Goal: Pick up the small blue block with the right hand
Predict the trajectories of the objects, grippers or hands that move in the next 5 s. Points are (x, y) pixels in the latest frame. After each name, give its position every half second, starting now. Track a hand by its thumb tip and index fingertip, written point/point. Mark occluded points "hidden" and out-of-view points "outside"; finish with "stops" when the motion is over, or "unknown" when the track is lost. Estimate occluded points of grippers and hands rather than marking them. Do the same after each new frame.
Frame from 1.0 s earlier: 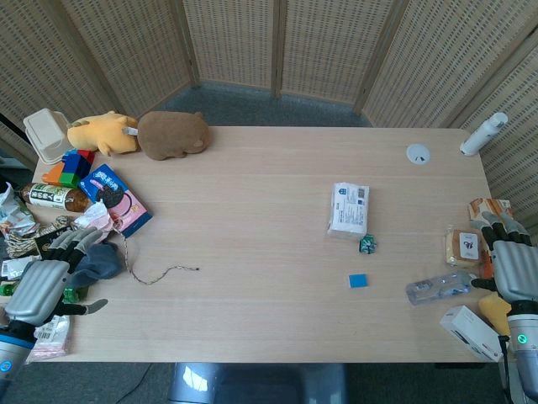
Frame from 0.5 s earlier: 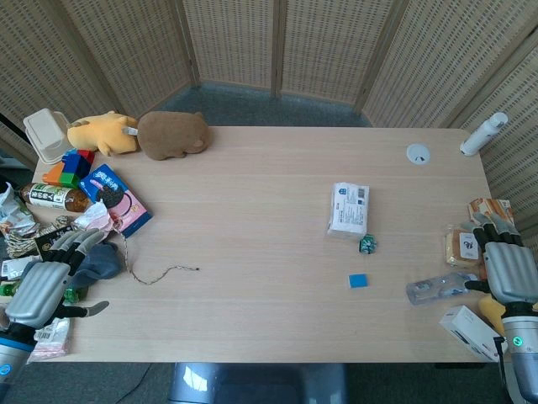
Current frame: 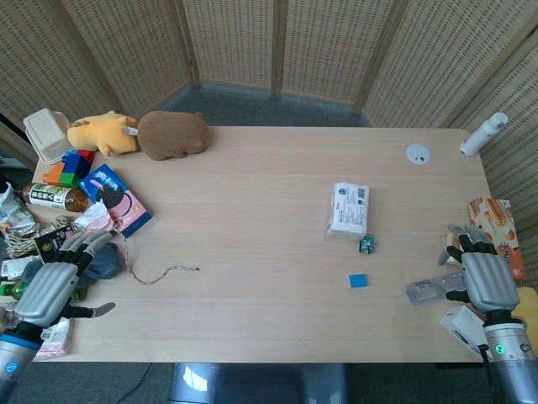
small blue block: (358, 280) (358, 280) (358, 280) (358, 280) (358, 280) (358, 280) (358, 280) (360, 280) (368, 271) (376, 244) (363, 218)
right robot hand: (436, 290)/(440, 263) (392, 286)/(397, 268) (365, 289)/(367, 272) (350, 292)/(346, 269) (343, 294)/(338, 269) (347, 293)/(342, 270) (352, 291)/(349, 271) (357, 289)/(355, 272) (364, 280)/(362, 263) (371, 253)/(370, 236) (357, 229)/(356, 210)

